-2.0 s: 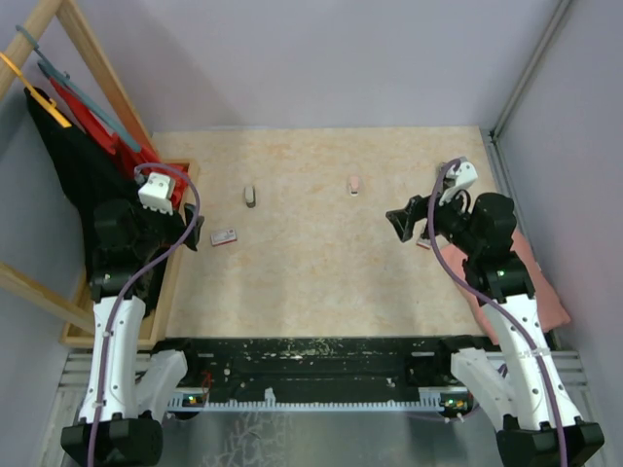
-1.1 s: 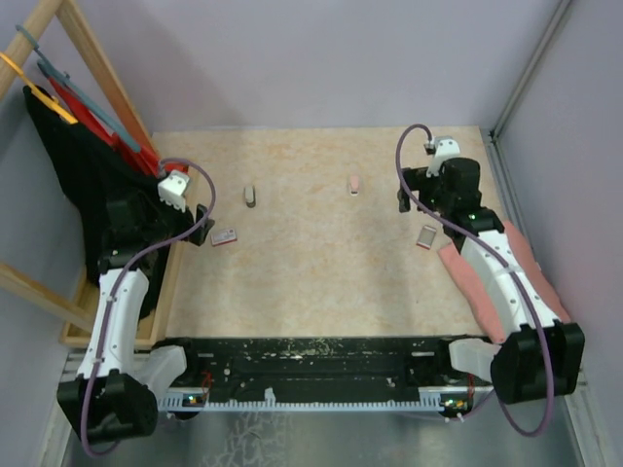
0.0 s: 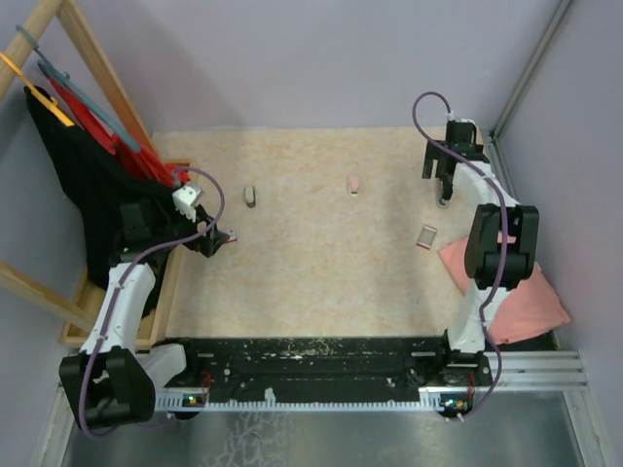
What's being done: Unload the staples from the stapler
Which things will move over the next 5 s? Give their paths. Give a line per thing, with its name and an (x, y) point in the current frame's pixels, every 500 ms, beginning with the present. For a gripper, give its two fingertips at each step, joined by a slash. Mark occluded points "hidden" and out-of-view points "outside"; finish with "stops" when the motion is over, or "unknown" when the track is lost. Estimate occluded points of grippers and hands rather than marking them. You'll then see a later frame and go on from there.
grey and black stapler: (443, 185) (443, 185) (443, 185) (443, 185) (443, 185) (443, 183) (427, 178) (394, 175) (367, 201) (340, 230) (317, 256)
robot's right gripper: (433, 175)/(464, 178) (437, 185)/(465, 188) (437, 190)/(460, 193) (441, 192)/(451, 193) (441, 191)/(450, 192) (440, 192)/(449, 192) (429, 182)/(437, 181) (397, 178)/(405, 175) (349, 209)/(354, 202) (330, 238)/(333, 230) (323, 261)/(325, 252)

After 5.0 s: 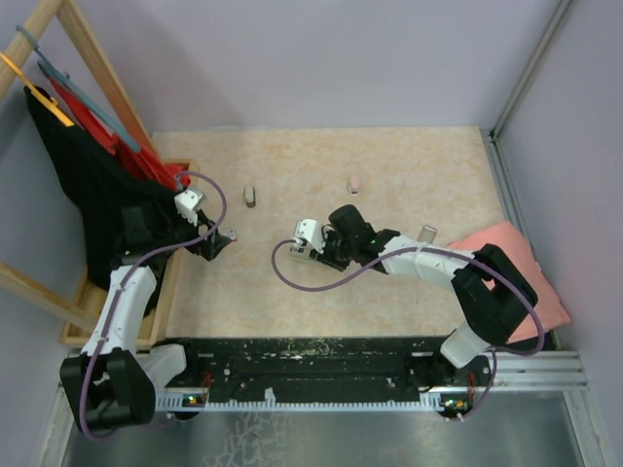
robot's left gripper: (207, 221)/(230, 239) (207, 221)/(230, 239) (207, 221)/(230, 239) (207, 221)/(230, 239) (211, 222)/(233, 241) (253, 221)/(269, 246) (309, 237)/(312, 269) (335, 254)/(332, 283) (334, 256)/(333, 274) (335, 254)/(334, 265) (336, 247)/(337, 257)
robot's right gripper: (324, 260)/(326, 252) (321, 263)/(323, 254) (321, 263)/(323, 254) (320, 267)/(324, 252) (314, 259)/(324, 230) (333, 225)/(353, 200) (366, 215)/(390, 199) (372, 217)/(396, 204) (373, 219)/(397, 206) (373, 220)/(397, 208) (368, 229)/(387, 222)

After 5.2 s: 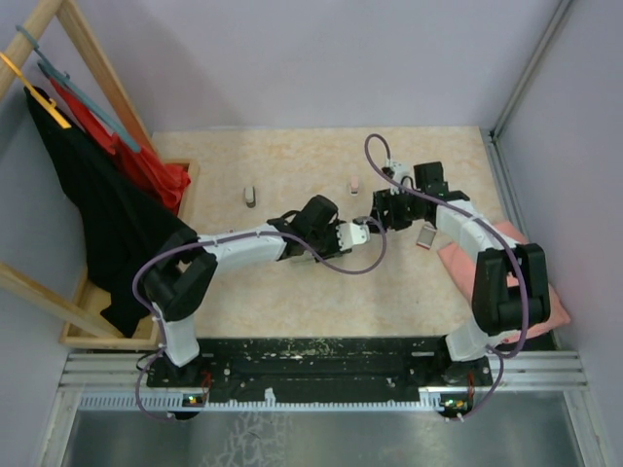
robot's right gripper: (365, 229)/(380, 226) (358, 228)/(370, 229) (348, 228)/(357, 230) (341, 236)/(348, 239) (339, 240)/(345, 242) (338, 245)/(339, 246) (338, 248)/(339, 248) (339, 249)/(340, 249) (344, 252)/(345, 252) (345, 252)/(349, 254) (349, 245)/(356, 248)

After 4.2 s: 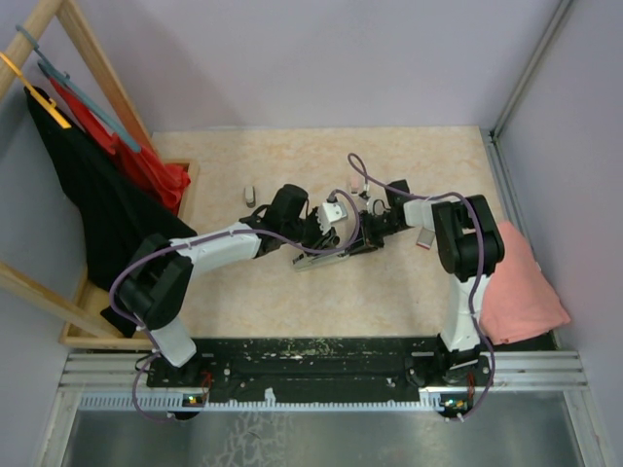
robot's right gripper: (346, 254)/(347, 254) (349, 247)/(355, 250) (347, 244)/(354, 249) (343, 243)/(349, 248) (338, 249)/(342, 253) (336, 251)/(340, 255) (334, 251)/(338, 256) (333, 249)/(336, 254) (331, 253)/(333, 257) (331, 256)/(331, 258) (337, 252)/(338, 253)

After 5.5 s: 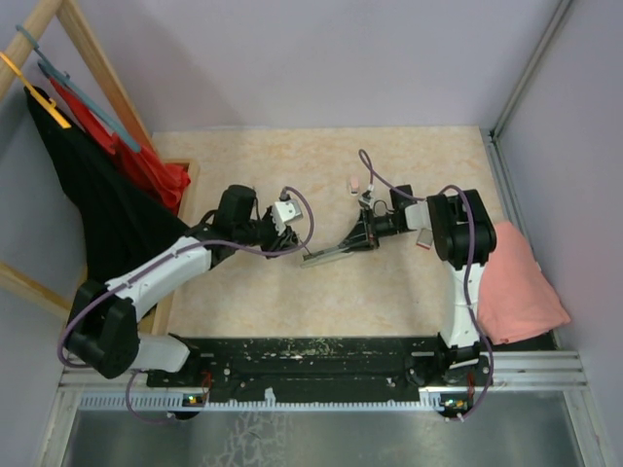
robot's left gripper: (293, 236)/(296, 245) (277, 246)/(281, 255) (267, 255)/(271, 263) (262, 263)/(265, 272) (260, 268)/(264, 276) (257, 262)/(265, 280) (260, 253)/(272, 279) (277, 228)/(289, 253) (291, 229)/(300, 250) (301, 229)/(308, 246) (311, 240)/(317, 248)
robot's right gripper: (341, 248)/(342, 250) (343, 249)/(344, 250) (345, 248)/(346, 249) (347, 246)/(348, 248) (348, 246)/(349, 248) (349, 247)/(350, 248) (349, 246)/(349, 248) (349, 241)/(349, 242) stops

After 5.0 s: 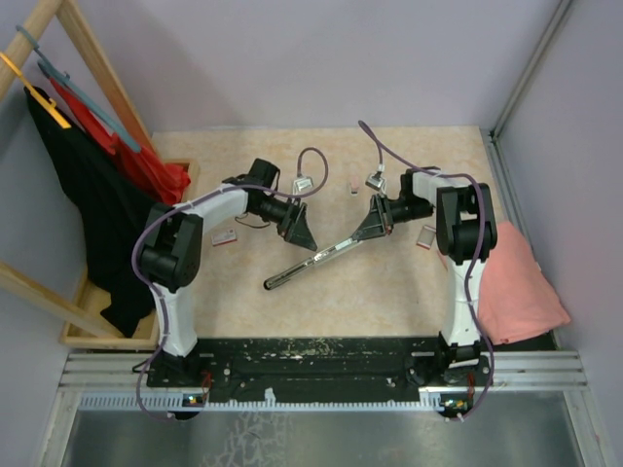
grey and black stapler: (314, 261) (314, 261) (314, 261) (314, 261) (315, 261) (312, 255) (312, 247) (313, 239) (314, 231) (313, 233) (311, 235)
robot's left gripper: (312, 241)/(317, 248) (321, 260)/(323, 263) (322, 268)/(323, 269) (323, 272)/(323, 272) (323, 270)/(324, 271) (320, 264)/(322, 266) (318, 256)/(320, 259) (318, 248)/(319, 252) (318, 243)/(320, 247) (308, 241)/(310, 244) (309, 239)/(311, 242)
robot's right gripper: (353, 239)/(352, 239) (353, 239)/(352, 240) (353, 239)/(352, 240) (352, 239)/(352, 239) (352, 236)/(351, 238) (352, 230)/(350, 234) (351, 225)/(351, 229) (350, 220)/(355, 223) (354, 215)/(359, 217) (375, 205)/(386, 207) (374, 209)/(387, 207)

